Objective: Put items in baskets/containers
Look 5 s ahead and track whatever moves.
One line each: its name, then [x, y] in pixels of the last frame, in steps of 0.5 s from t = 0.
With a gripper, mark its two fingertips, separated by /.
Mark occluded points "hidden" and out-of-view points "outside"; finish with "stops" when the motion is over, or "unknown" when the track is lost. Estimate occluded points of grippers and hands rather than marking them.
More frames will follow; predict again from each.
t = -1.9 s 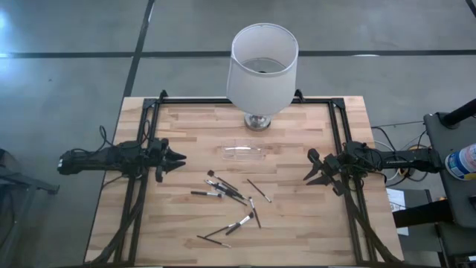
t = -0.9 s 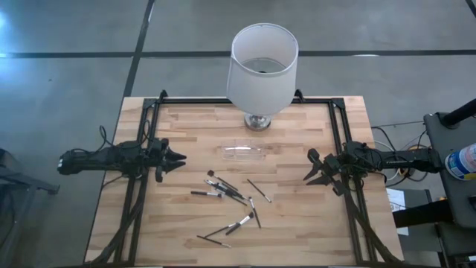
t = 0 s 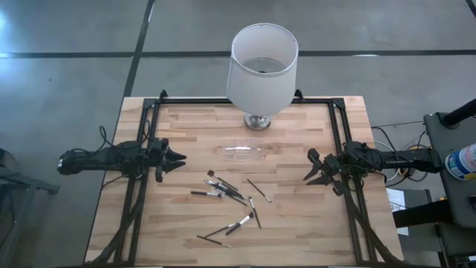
robot's right gripper: [305, 185]/[303, 181] [305, 185]/[303, 181] [305, 185]/[303, 181] [305, 185]/[303, 181] [305, 185]/[303, 181] [305, 185]/[303, 181] [305, 185]/[303, 181] [305, 185]/[303, 181] [304, 178]/[302, 176] [292, 175]/[292, 173] [271, 187]/[276, 182]

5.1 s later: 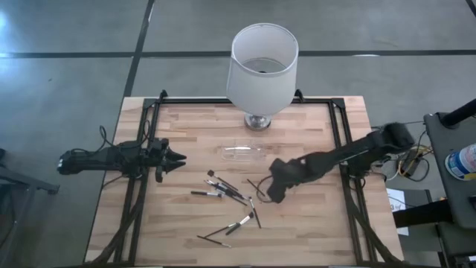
robot's left gripper: [187, 159]/[187, 164] [187, 161]/[187, 164] [187, 156]/[187, 159] [191, 160]/[192, 164] [205, 161]/[205, 166] [230, 166]/[229, 172] [246, 180]/[244, 185] [249, 182]/[249, 182] [250, 184]/[250, 184] [249, 179]/[249, 179] [250, 179]/[250, 179]
robot's right gripper: [271, 187]/[276, 181] [261, 194]/[266, 187] [262, 197]/[266, 192] [263, 196]/[266, 191] [266, 196]/[268, 192] stops

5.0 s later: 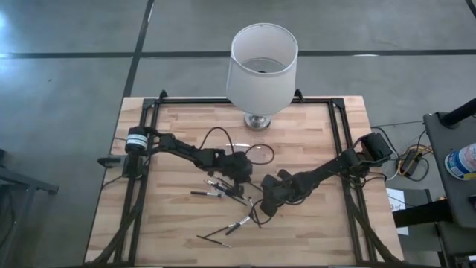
robot's right gripper: [268, 195]/[268, 194] [268, 195]/[268, 194] [268, 195]/[268, 194] [268, 194]/[268, 194] [268, 189]/[269, 188] [268, 183]/[270, 179] [274, 182]/[278, 178] [270, 196]/[273, 190] [268, 192]/[270, 184] [267, 193]/[268, 189] [269, 191]/[269, 191]

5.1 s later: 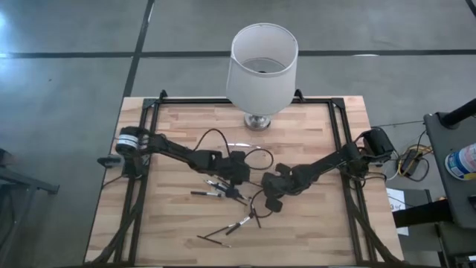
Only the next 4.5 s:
thin black makeup brush: [260, 185] [258, 180] [260, 164] [264, 150] [263, 140] [263, 135] [255, 139] [246, 145] [244, 145] [241, 145]
robot's left gripper: [248, 177]/[248, 178] [231, 159]/[231, 160] [216, 147]/[216, 148] [212, 146]/[212, 147] [207, 149]/[207, 150] [206, 149]/[207, 150] [206, 150]/[206, 151] [206, 150]/[206, 151] [206, 150]/[206, 151] [205, 155]/[205, 156]
robot's right gripper: [271, 191]/[271, 191] [267, 192]/[267, 192] [266, 174]/[266, 174] [276, 157]/[277, 157] [273, 136]/[272, 136] [271, 128]/[270, 128] [255, 132]/[254, 132] [251, 140]/[250, 139] [251, 142]/[247, 137] [239, 167]/[242, 160]

